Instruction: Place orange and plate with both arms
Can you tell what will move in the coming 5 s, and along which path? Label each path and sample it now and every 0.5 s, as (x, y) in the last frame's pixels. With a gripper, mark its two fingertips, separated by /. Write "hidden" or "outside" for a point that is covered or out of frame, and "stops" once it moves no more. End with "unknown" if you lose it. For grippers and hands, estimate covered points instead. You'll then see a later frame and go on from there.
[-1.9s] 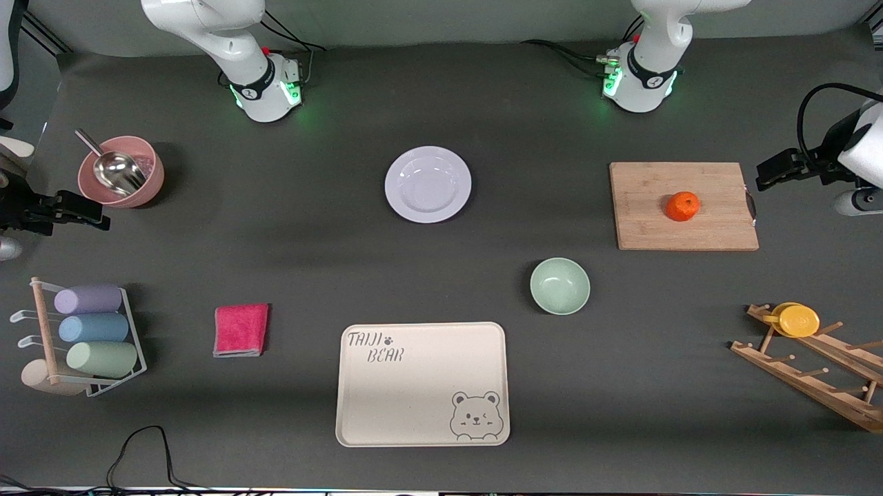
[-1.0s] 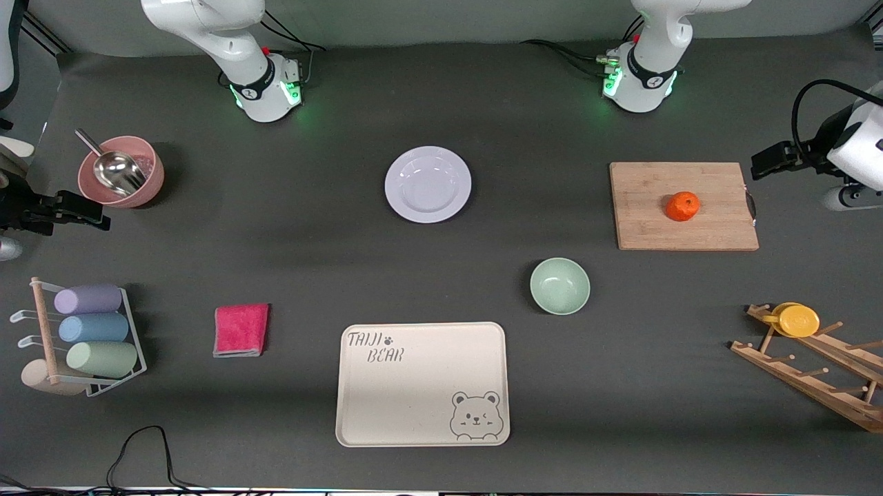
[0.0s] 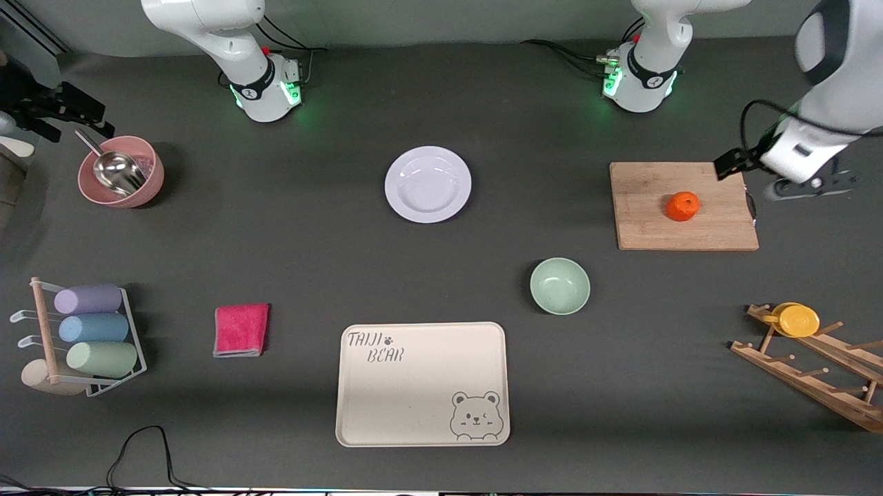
orange: (683, 207) (683, 207) (680, 207) (677, 207) (679, 205) (682, 206) (696, 201) (772, 160) (736, 131) (550, 153) (454, 170)
robot's left gripper: (720, 176)/(767, 170) (679, 200)/(718, 196) (663, 209)/(699, 205) (661, 209)/(696, 205) (666, 207)/(701, 204) (670, 207)/(697, 205) (677, 208)/(704, 206) (749, 173)/(789, 167) (715, 132)/(759, 126) (528, 157)/(563, 146) (438, 177)/(466, 166)
robot's right gripper: (62, 138)/(112, 135) (104, 136)/(151, 133) (150, 145)/(190, 139) (227, 161)/(255, 150) (274, 177)/(287, 161) (307, 188)/(311, 171) (318, 182)/(319, 167) (320, 181)/(321, 168) stops

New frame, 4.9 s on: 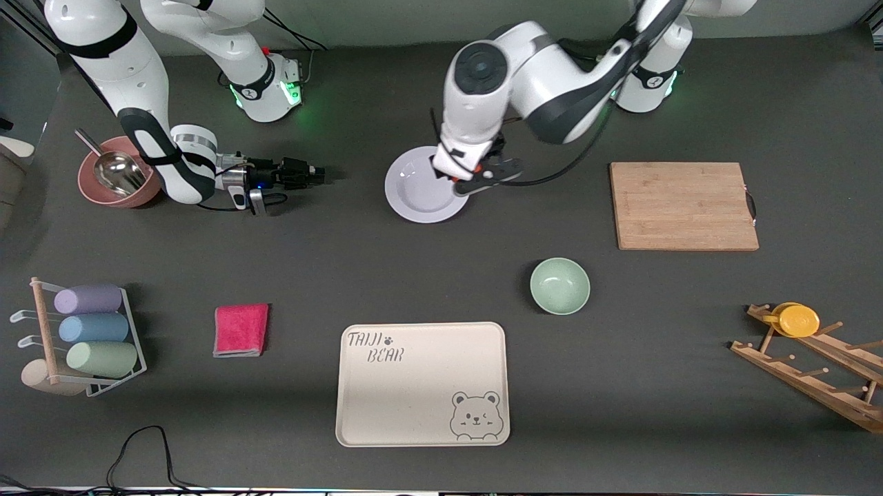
orange: (457, 168) (444, 175) (432, 182) (432, 184) (432, 185) (432, 185) (432, 185) (432, 185) (433, 185) (430, 188) (422, 192)
robot's left gripper: (451, 175)/(481, 164) (421, 181)/(447, 171) (420, 191)/(444, 181) (417, 185)/(441, 175) (414, 189)/(444, 175) (452, 217)/(487, 201) (591, 223)/(638, 209) (744, 212)/(797, 201) (762, 196)/(817, 185) stops
robot's right gripper: (324, 178)/(325, 172) (325, 179)/(325, 172) (325, 179)/(326, 172) (325, 180)/(326, 173) (326, 181)/(327, 175) (342, 188)/(342, 181) (369, 193)/(370, 186) (391, 195)/(392, 188) (397, 193)/(397, 190) (396, 196)/(396, 195) (386, 197)/(386, 196)

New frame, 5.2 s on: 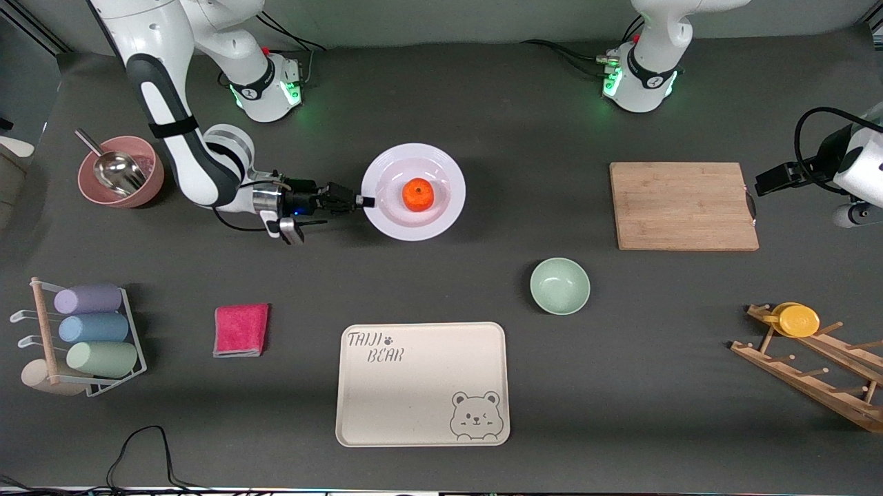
orange: (418, 194) (424, 280) (430, 343) (434, 377) (429, 372) stops
lavender plate: (414, 192) (419, 276) (425, 339) (430, 373) (426, 368) stops
robot's right gripper: (376, 203)/(376, 202) (375, 280)/(375, 280) (386, 369)/(386, 369) (388, 379)/(389, 379) (386, 375)/(387, 375) (387, 372)/(387, 371) (385, 371)/(388, 370) (366, 370)/(373, 369) (293, 366)/(313, 358) (174, 300)/(210, 289) (79, 223)/(128, 218)

